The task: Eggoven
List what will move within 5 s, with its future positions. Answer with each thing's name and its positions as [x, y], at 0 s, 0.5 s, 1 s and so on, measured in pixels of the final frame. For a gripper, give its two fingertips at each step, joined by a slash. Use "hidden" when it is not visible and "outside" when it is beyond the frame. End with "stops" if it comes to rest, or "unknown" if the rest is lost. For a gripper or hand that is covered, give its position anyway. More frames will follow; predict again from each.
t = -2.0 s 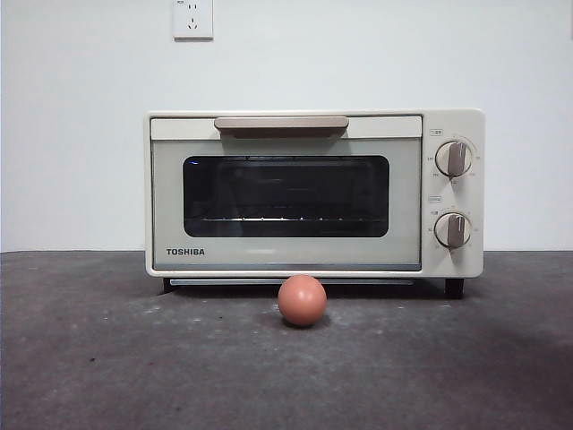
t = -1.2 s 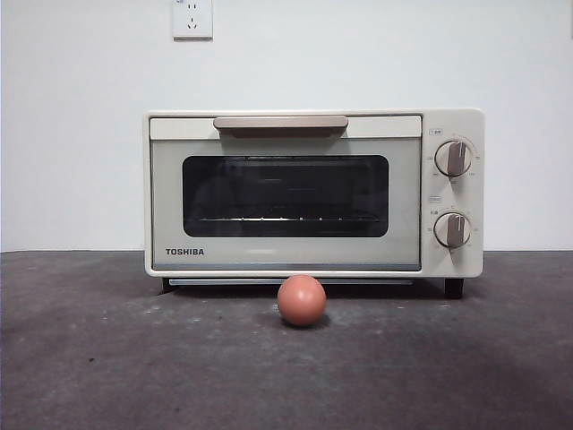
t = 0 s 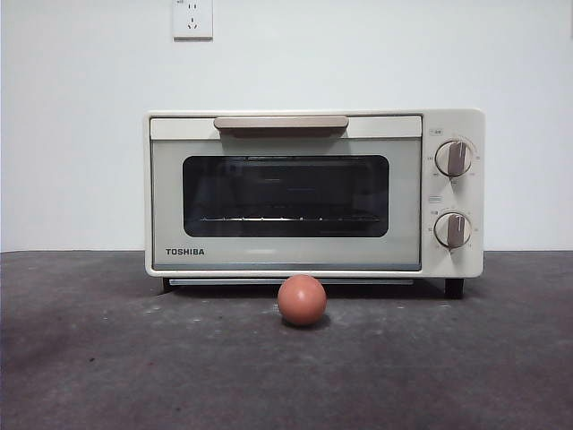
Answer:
brown egg: [302, 300] [302, 300] [302, 300] [302, 300] [302, 300] [301, 299] [307, 206] [394, 31] hidden hidden hidden
left gripper: outside outside outside outside outside outside [65, 25]/[71, 15] [163, 42]/[168, 34] [226, 82]/[230, 76] [261, 118]/[265, 113] [281, 119]/[286, 114]
right gripper: outside [529, 3]/[562, 60] [368, 115]/[416, 152] [287, 211]/[339, 223] [271, 297]/[326, 303] [271, 311]/[322, 313] [276, 217]/[332, 218] [355, 43]/[415, 56] outside outside outside

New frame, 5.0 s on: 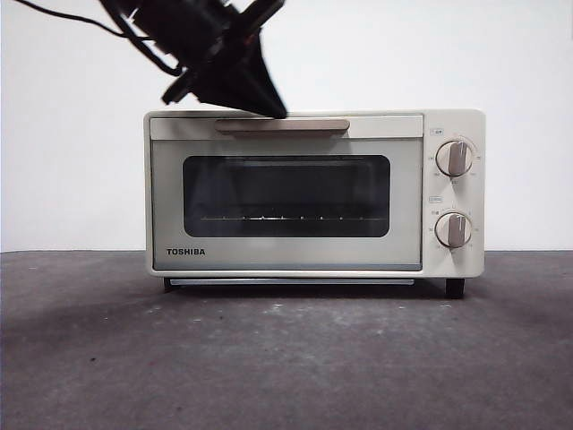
brown egg: hidden hidden [432, 11] [362, 101] [332, 163] [333, 204] [334, 210] [335, 210] [335, 210] [335, 209] [336, 201]
toaster oven door: [286, 193] [284, 203] [281, 286] [280, 291] [280, 290] [280, 290] [280, 290] [280, 290] [280, 290] [281, 288] [285, 242]
left gripper: [282, 119]/[286, 114] [330, 154]/[336, 147] outside outside [64, 31]/[71, 22] [46, 49]/[54, 40] [44, 52]/[52, 43] [69, 106]/[74, 98] [101, 287]/[107, 279] [123, 314]/[129, 306] [142, 258]/[147, 251]
right gripper: outside outside [396, 22]/[447, 39] [331, 108]/[379, 121] [304, 169]/[352, 176] [307, 211]/[351, 215] [309, 205]/[355, 210] [309, 103]/[360, 119] outside outside outside

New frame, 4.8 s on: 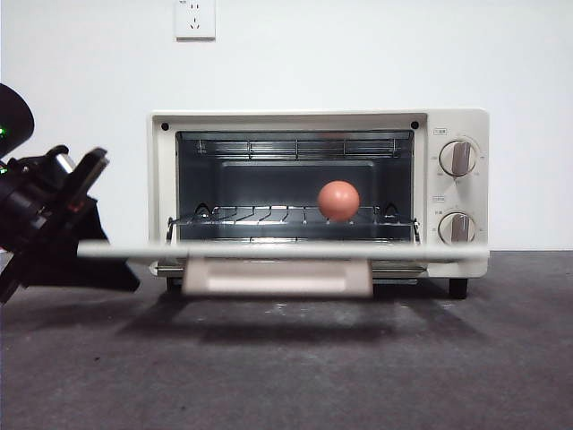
toaster oven door: [285, 262] [286, 205] [286, 193] stops
left gripper: [133, 290]/[139, 282] [158, 203]/[161, 197] [161, 145]/[164, 138] [136, 81]/[140, 73] [114, 73]/[119, 64] [114, 73]/[119, 64] [87, 59]/[92, 50] [42, 35]/[47, 26] outside outside outside
right gripper: outside outside outside [434, 36]/[475, 58] [416, 53]/[423, 62] [415, 46]/[420, 56] stops

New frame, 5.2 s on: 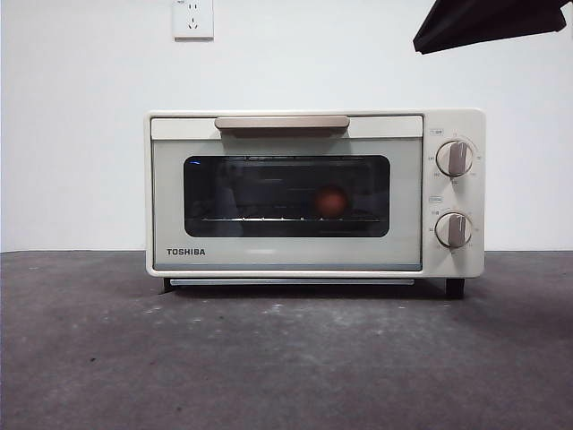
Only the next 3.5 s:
right gripper: [414, 42]/[419, 52] [425, 37]/[431, 47] [475, 14]/[482, 24] outside outside outside outside outside

